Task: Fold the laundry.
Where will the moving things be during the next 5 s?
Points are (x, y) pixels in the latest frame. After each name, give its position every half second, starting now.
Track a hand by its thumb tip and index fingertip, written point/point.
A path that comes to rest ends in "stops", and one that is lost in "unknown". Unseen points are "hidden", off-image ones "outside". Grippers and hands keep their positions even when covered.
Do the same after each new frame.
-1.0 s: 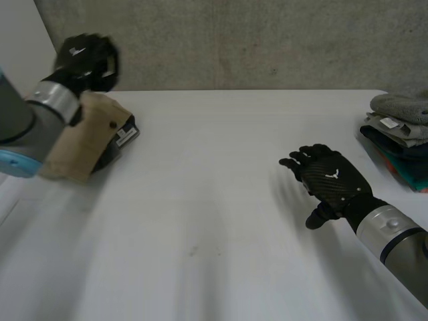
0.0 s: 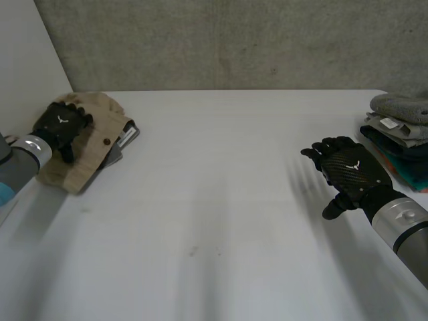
khaki shorts: (86, 140) (142, 124) (229, 199) (229, 199) (227, 150) (224, 117) (220, 109) (220, 125) (234, 237) (239, 193) (241, 179)
left robot hand: (69, 160)/(90, 119) (142, 92)/(147, 64) (258, 170)/(279, 110) (120, 215)/(144, 157) (112, 120)/(124, 82) (114, 74)/(120, 48) (130, 100)/(137, 75) (141, 148)/(152, 125) (131, 289)/(151, 262) (173, 171)/(193, 131) (187, 160)/(211, 106)
right robot hand: (326, 215)/(302, 152) (331, 211)/(310, 146) (369, 188)/(360, 121) (305, 252)/(277, 179) (330, 155)/(310, 108) (334, 101)/(320, 70) (307, 110)/(295, 81) (292, 145)/(281, 119) (324, 282)/(306, 265) (307, 191)/(294, 160) (318, 193)/(307, 165)

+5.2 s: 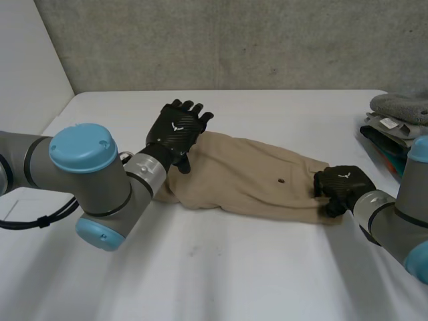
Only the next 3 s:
khaki shorts: (241, 179) (234, 187) (230, 192) (231, 194) (232, 195) (230, 192) (257, 122)
left robot hand: (186, 171)/(211, 115) (172, 151)/(190, 87) (171, 143)/(186, 76) (189, 154)/(207, 90) (207, 165)/(229, 103) (235, 159)/(283, 89) (234, 147)/(282, 72)
right robot hand: (328, 213)/(316, 194) (255, 216)/(231, 181) (223, 214)/(193, 167) (254, 204)/(227, 151) (286, 195)/(261, 134) (247, 211)/(224, 160) (279, 127)/(268, 87)

